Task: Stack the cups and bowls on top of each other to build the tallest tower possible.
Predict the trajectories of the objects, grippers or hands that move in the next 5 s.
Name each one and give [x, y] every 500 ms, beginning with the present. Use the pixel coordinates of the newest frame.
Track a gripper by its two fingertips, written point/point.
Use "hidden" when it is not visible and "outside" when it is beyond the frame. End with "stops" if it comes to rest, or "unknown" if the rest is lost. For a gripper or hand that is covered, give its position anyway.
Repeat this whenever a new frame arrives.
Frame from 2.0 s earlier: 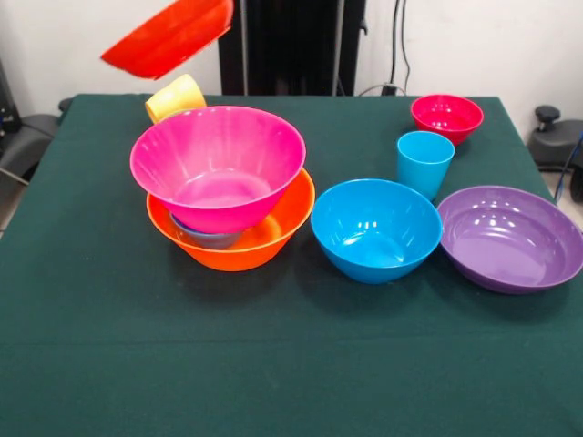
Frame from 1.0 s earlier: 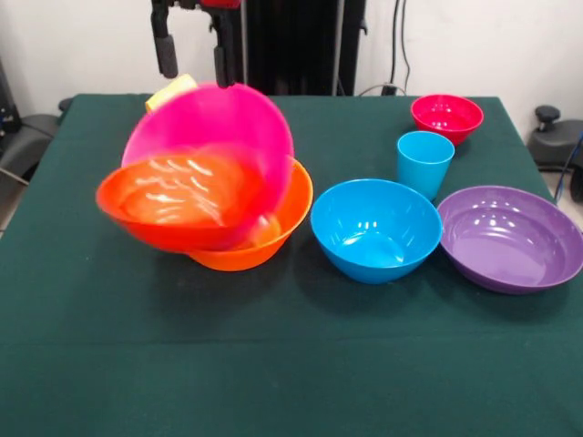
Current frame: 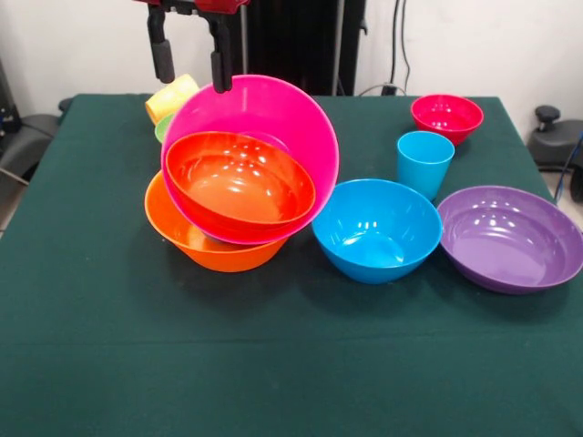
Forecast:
shallow red-orange bowl: [240, 182] [240, 182] [240, 182] [240, 182] [240, 182] [240, 182] [240, 182] [243, 182] [257, 182] [258, 209] [249, 214]
large pink bowl: [250, 159] [250, 159] [250, 159] [250, 159] [250, 159] [250, 159] [250, 159] [251, 159] [258, 159] [279, 190] [272, 198]
large orange bowl: [228, 214] [228, 214] [228, 214] [228, 214] [228, 214] [228, 214] [228, 214] [229, 213] [236, 211] [259, 213] hidden
bright blue bowl: [376, 230] [376, 230] [376, 230] [376, 230] [376, 230] [376, 230] [376, 230] [376, 230] [379, 232] [404, 243] [404, 243]
shallow purple bowl: [510, 239] [510, 239] [510, 239] [510, 239] [510, 239] [510, 239] [510, 239] [510, 239] [512, 239] [527, 239] [527, 239]
gripper: [216, 90]/[175, 83] [202, 110]/[159, 102] [189, 177]/[146, 169] [182, 204]/[176, 203] [186, 205]/[186, 205] [209, 204]/[169, 197] [193, 179]/[156, 172] [189, 187]/[152, 181] [217, 211]/[190, 208] [200, 207]/[194, 207] [190, 202]/[189, 202]

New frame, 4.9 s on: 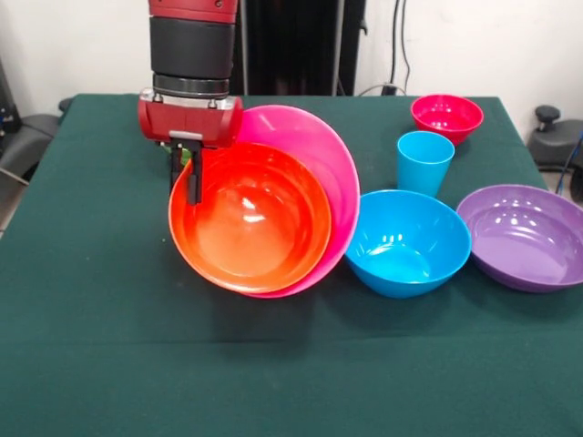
shallow red-orange bowl: [250, 218] [246, 190] [247, 131] [264, 112] [258, 177] [258, 183] stops
large pink bowl: [272, 201] [273, 187] [273, 175] [271, 176] [257, 170] stops
gripper: [191, 202]/[189, 202] [183, 179]/[183, 179] [182, 115]/[182, 115] [199, 100]/[199, 100] [220, 101]/[186, 99] [230, 101]/[193, 98] [223, 90]/[185, 87] [221, 8]/[182, 2] [291, 21]/[249, 16] [365, 67]/[325, 63] [349, 114]/[311, 110]

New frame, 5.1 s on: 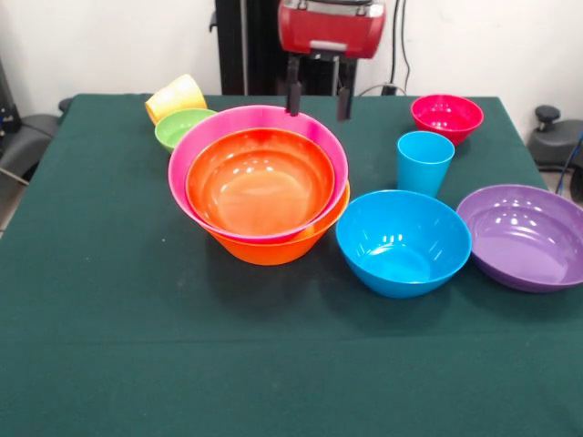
shallow red-orange bowl: [260, 185] [260, 185] [260, 185] [260, 185] [260, 185] [260, 185] [252, 182] [248, 177] stops
large pink bowl: [258, 173] [258, 173] [258, 173] [258, 173] [258, 173] [258, 173] [251, 174] [245, 172] stops
gripper: [339, 119]/[302, 115] [320, 124]/[285, 118] [325, 91]/[287, 85] [395, 80]/[357, 74] [446, 96]/[409, 91] [420, 139]/[386, 132] [387, 165]/[354, 157] [383, 164]/[350, 156] [440, 153]/[405, 145] [462, 152]/[428, 144] [430, 174]/[399, 165]

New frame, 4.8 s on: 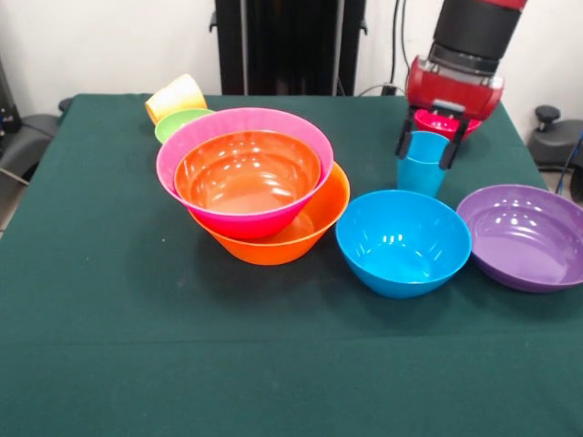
gripper: [442, 167]/[409, 159] [412, 176]/[382, 167] [412, 170]/[382, 159] [415, 162]/[384, 151] [404, 156]/[371, 144] [393, 139]/[362, 126] [408, 139]/[377, 127] [417, 140]/[386, 129] [423, 172]/[393, 160] [417, 199]/[389, 188] [421, 196]/[392, 185]

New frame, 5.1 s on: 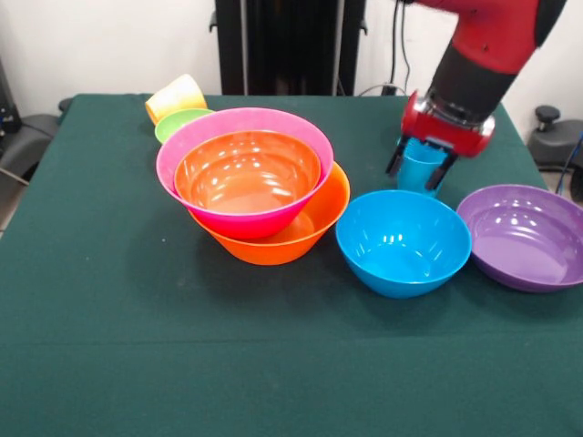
blue cup: [424, 165] [424, 165] [424, 165] [424, 165] [419, 162] [409, 158] [404, 160] [404, 161] [356, 88] [306, 27] [273, 16]
gripper: [425, 191]/[396, 180] [455, 142]/[424, 131] [457, 103]/[426, 92] [441, 108]/[412, 98] [408, 149]/[382, 138] [394, 161]/[369, 150] [382, 159]/[372, 154] [381, 156]/[377, 154] [360, 101]/[360, 101] outside outside

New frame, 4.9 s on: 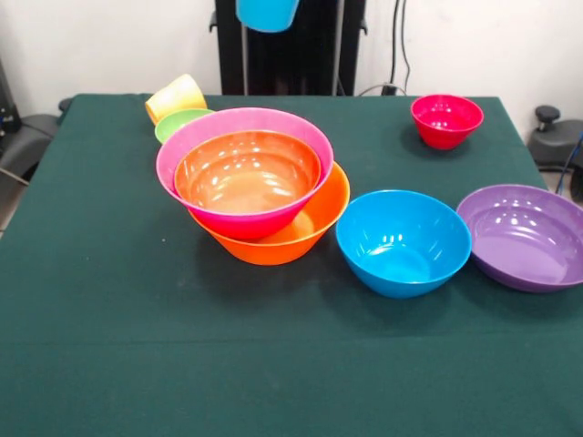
shallow red-orange bowl: [248, 177] [248, 177] [259, 182] [263, 184] [262, 184] [261, 184] [261, 184] [260, 184] [261, 184] [260, 184] [255, 182]
large pink bowl: [245, 172] [245, 172] [257, 174] [262, 175] [261, 175] [260, 175] [261, 175] [259, 175] [260, 175] [260, 175] [254, 174]
blue cup: [271, 0] [278, 82] [250, 171] [258, 200] [260, 202] [258, 202] [258, 202] [257, 202] [258, 202] [257, 202] [251, 200]
gripper: outside outside outside outside [310, 0]/outside [372, 72]/[328, 65] [446, 124]/[406, 116] [464, 171]/[427, 162] [410, 227]/[375, 217] [393, 238]/[360, 229] [385, 237]/[352, 227]

